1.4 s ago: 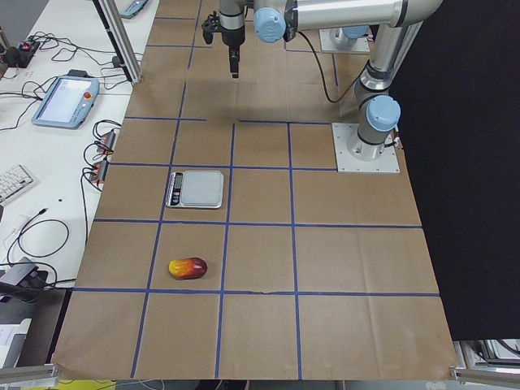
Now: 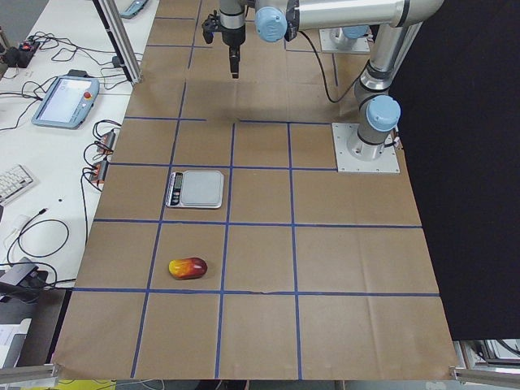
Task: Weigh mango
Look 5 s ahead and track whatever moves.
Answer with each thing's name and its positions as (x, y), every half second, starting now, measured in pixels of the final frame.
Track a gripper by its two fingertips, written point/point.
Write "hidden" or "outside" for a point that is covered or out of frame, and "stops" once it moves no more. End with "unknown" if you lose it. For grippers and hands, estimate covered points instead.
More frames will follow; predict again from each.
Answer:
red-yellow mango: (188, 268) (188, 268) (188, 268) (188, 268) (188, 268) (188, 267) (188, 266) (187, 264) (184, 242) (187, 214) (194, 184)
robot gripper: (236, 78)/(235, 67) (235, 79)/(235, 68) (226, 120)/(224, 108) (214, 171)/(211, 158) (199, 234)/(195, 218) (193, 250)/(190, 234) (187, 267)/(186, 250) (181, 281)/(181, 263) (175, 257)/(178, 240) (178, 228)/(182, 211) (185, 196)/(189, 181)

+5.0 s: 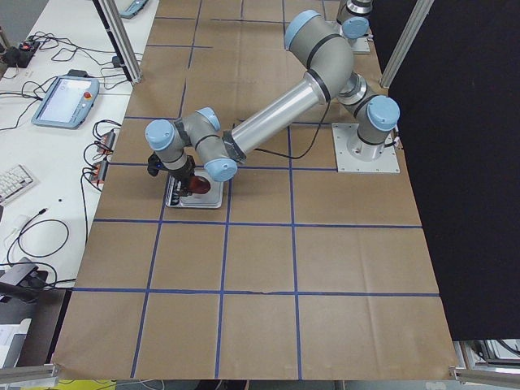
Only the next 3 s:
robot gripper: (184, 196)/(189, 181) (187, 194)/(192, 179) (188, 186)/(193, 171) (189, 177)/(194, 163) (202, 138)/(205, 126) (215, 99)/(216, 87) (223, 77)/(223, 67)

